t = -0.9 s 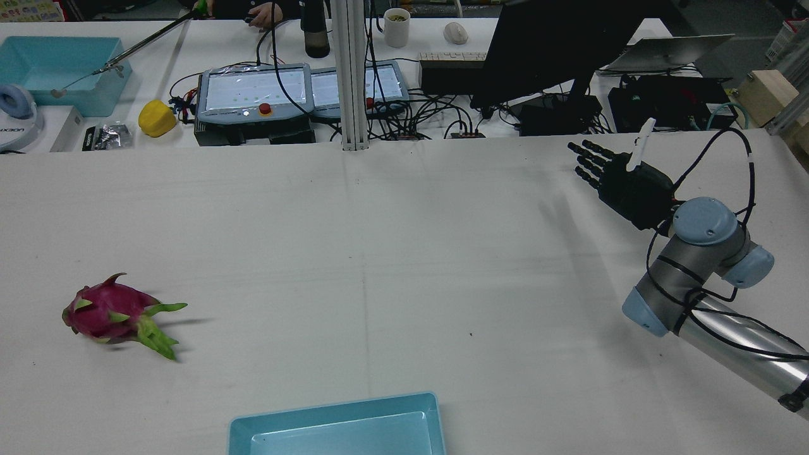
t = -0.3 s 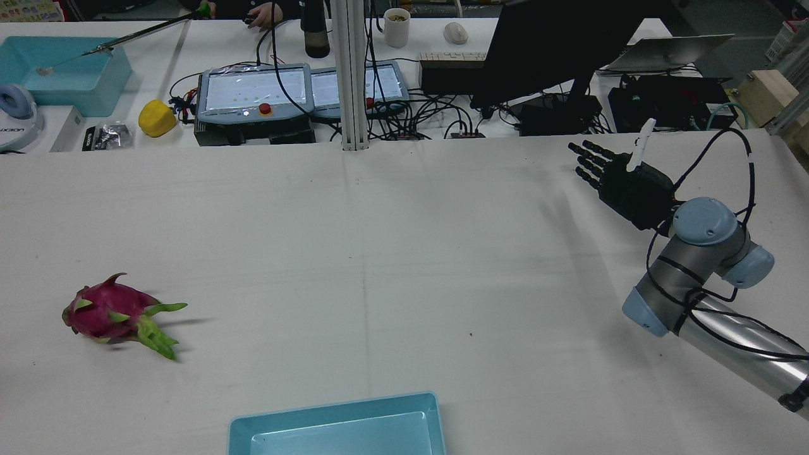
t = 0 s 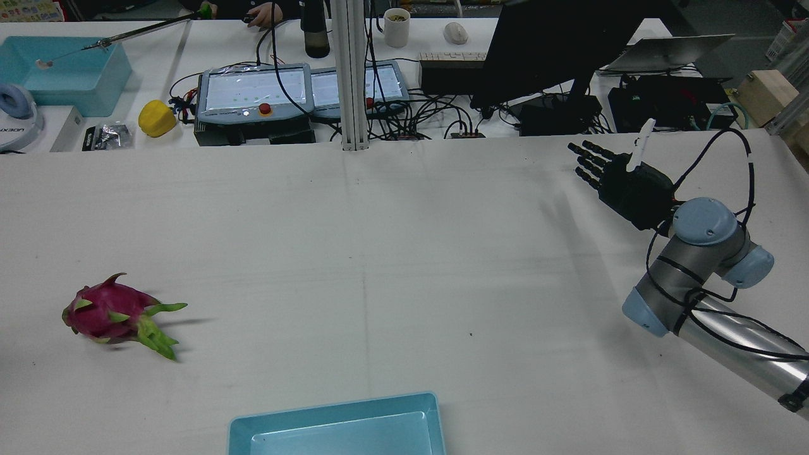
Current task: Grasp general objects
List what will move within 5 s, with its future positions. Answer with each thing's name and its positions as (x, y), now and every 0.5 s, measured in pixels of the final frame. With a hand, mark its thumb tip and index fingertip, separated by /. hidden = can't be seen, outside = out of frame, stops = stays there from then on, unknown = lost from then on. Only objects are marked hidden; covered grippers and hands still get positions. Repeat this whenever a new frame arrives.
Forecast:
pink dragon fruit: (119, 315) (119, 315) (119, 315) (119, 315) (119, 315) (134, 321) (149, 327) (134, 338) (86, 356) (38, 375) (61, 414)
metal reacher tool with green handle: (124, 37) (129, 40) (160, 76) stops
left white robot hand: outside outside (61, 305)/(100, 220) (72, 337)/(129, 240) (84, 368)/(157, 260) (119, 363)/(193, 271) (155, 358)/(230, 283) (151, 363)/(215, 301) (100, 379)/(142, 326) (50, 395)/(69, 351) (69, 429)/(90, 409)

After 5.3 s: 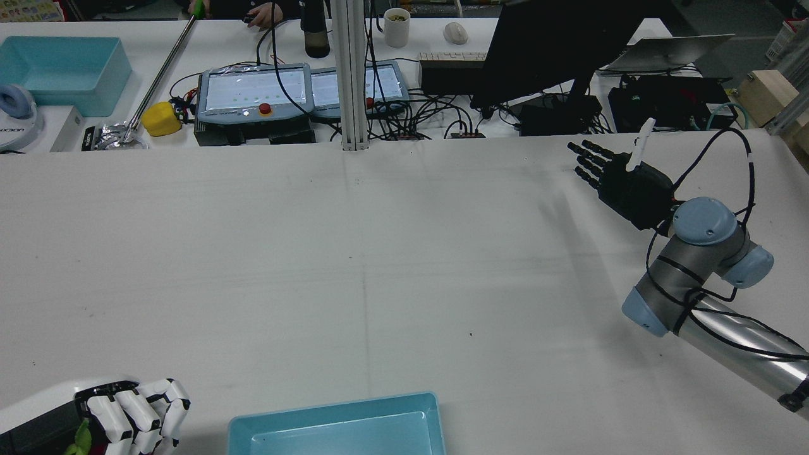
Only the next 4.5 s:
pink dragon fruit: (83, 444) hidden (384, 446) hidden hidden hidden hidden hidden hidden hidden
left white robot hand: (89, 454)/(114, 451) (373, 454)/(399, 454) (378, 454)/(411, 452) (358, 454)/(382, 453) (269, 388)/(272, 379) (167, 310)/(149, 289) (122, 270)/(97, 247) (16, 163)/(20, 137) outside outside

